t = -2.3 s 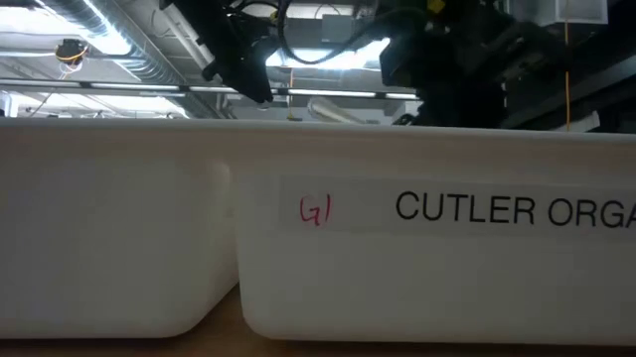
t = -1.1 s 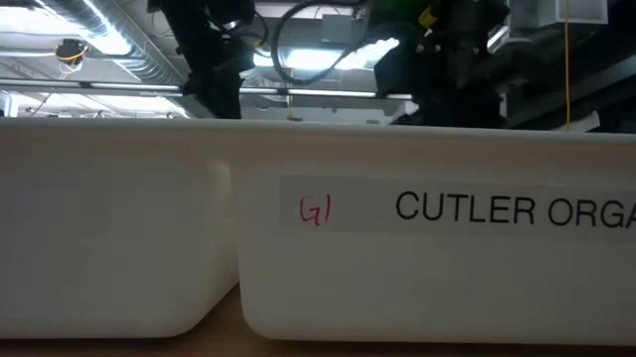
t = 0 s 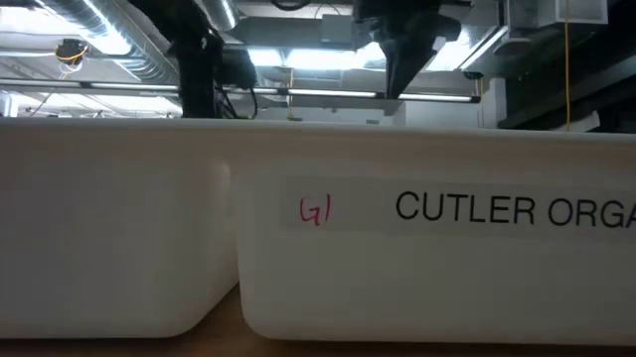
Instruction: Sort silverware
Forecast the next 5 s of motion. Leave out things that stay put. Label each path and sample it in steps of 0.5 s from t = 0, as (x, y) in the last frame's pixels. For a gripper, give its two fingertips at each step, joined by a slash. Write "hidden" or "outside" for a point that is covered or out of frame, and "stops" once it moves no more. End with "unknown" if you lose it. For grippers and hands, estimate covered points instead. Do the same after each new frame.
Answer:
left gripper: (202, 162)/(214, 162) (216, 183)/(230, 183) (221, 188)/(234, 188) (221, 188)/(233, 188) (221, 188)/(233, 188) (220, 194)/(232, 194) (218, 197)/(227, 197) (219, 196)/(227, 196) (220, 192)/(228, 192) (219, 186)/(227, 186) (219, 195)/(228, 195)
right gripper: (389, 98)/(396, 98) (391, 110)/(398, 110) (394, 117)/(400, 117) (392, 118)/(399, 119) stops

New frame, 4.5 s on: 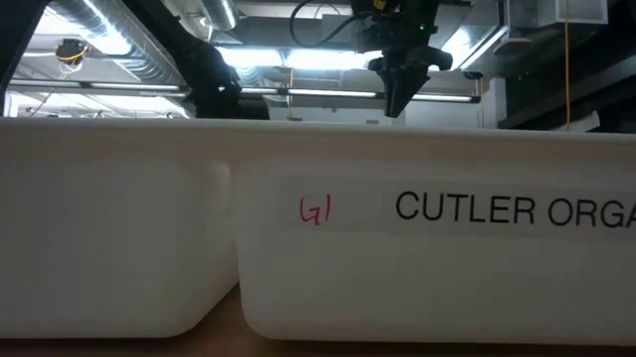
left gripper: (219, 186)/(227, 186) (219, 195)/(228, 195) (217, 197)/(227, 197) (215, 199)/(225, 199) (214, 199)/(224, 199) (214, 199)/(222, 199) (213, 196)/(221, 196) (212, 192)/(220, 192) (211, 192)/(219, 192) (210, 195)/(218, 195) (209, 197)/(217, 197)
right gripper: (388, 117)/(396, 118) (388, 117)/(396, 118) (388, 117)/(396, 118) (388, 117)/(396, 118) (400, 126)/(408, 127) (429, 147)/(437, 148) (437, 164)/(445, 165) (439, 179)/(446, 179) (439, 184)/(447, 185) stops

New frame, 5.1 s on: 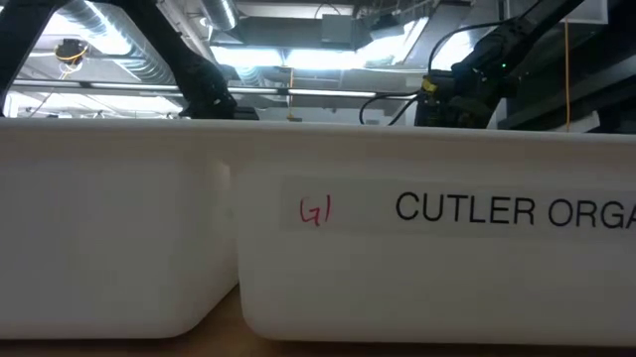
right gripper: (439, 184)/(447, 185) (439, 184)/(447, 185) (439, 184)/(447, 185) (438, 184)/(446, 185) (430, 180)/(437, 181) (418, 164)/(426, 166) (412, 152)/(420, 155) (422, 154)/(429, 157) (436, 159)/(444, 161) (436, 160)/(444, 162) (452, 128)/(462, 135)

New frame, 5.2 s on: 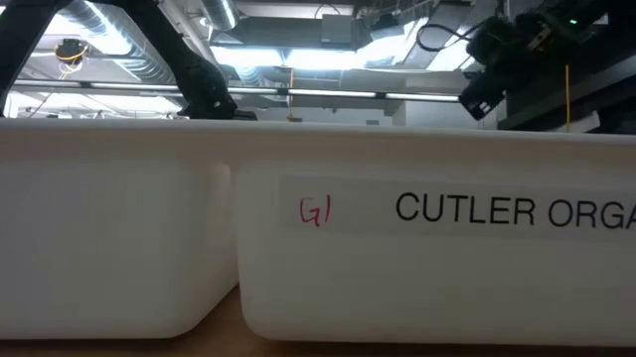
left gripper: (208, 199)/(216, 199) (217, 200)/(225, 200) (221, 198)/(229, 198) (226, 189)/(234, 189) (226, 189)/(234, 189) (234, 186)/(241, 186) (249, 171)/(257, 171) (254, 169)/(263, 169) (259, 168)/(268, 168) (250, 174)/(260, 174) (234, 184)/(244, 184)
right gripper: (463, 108)/(475, 118) (474, 154)/(482, 157) (487, 172)/(494, 175) (485, 171)/(493, 174) (485, 171)/(493, 174) (485, 171)/(493, 174) (485, 171)/(493, 174) (484, 171)/(492, 174) (483, 171)/(491, 174) (471, 153)/(477, 156) (455, 121)/(460, 124)

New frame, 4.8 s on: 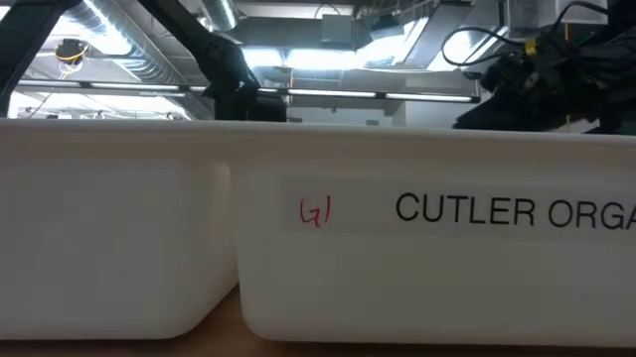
left gripper: (233, 182)/(242, 182) (237, 185)/(246, 185) (236, 192)/(245, 192) (235, 196)/(245, 196) (235, 199)/(244, 199) (234, 199)/(244, 199) (234, 199)/(243, 199) (237, 195)/(245, 195) (235, 197)/(243, 197) (233, 199)/(241, 199) (231, 201)/(238, 201)
right gripper: (452, 126)/(457, 129) (460, 113)/(464, 117) (469, 93)/(472, 98) (469, 93)/(472, 98) (469, 93)/(472, 98) (469, 94)/(472, 99) (468, 94)/(471, 99) (467, 98)/(470, 103) stops

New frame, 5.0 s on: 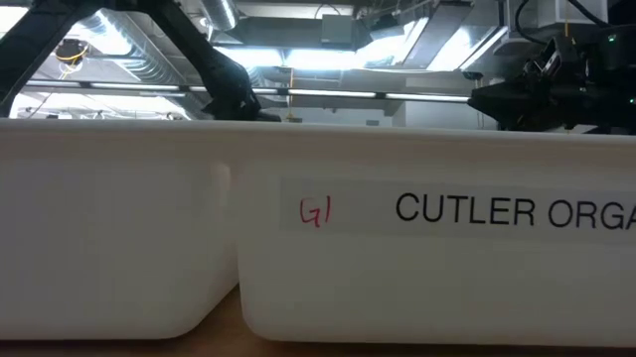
right gripper: (467, 100)/(470, 105) (467, 100)/(470, 105) (467, 100)/(470, 105) (467, 100)/(470, 105) (467, 100)/(470, 105) (467, 100)/(470, 105) (467, 100)/(470, 105) (467, 100)/(470, 105) (472, 93)/(475, 98) (478, 81)/(481, 86) (483, 71)/(486, 76)

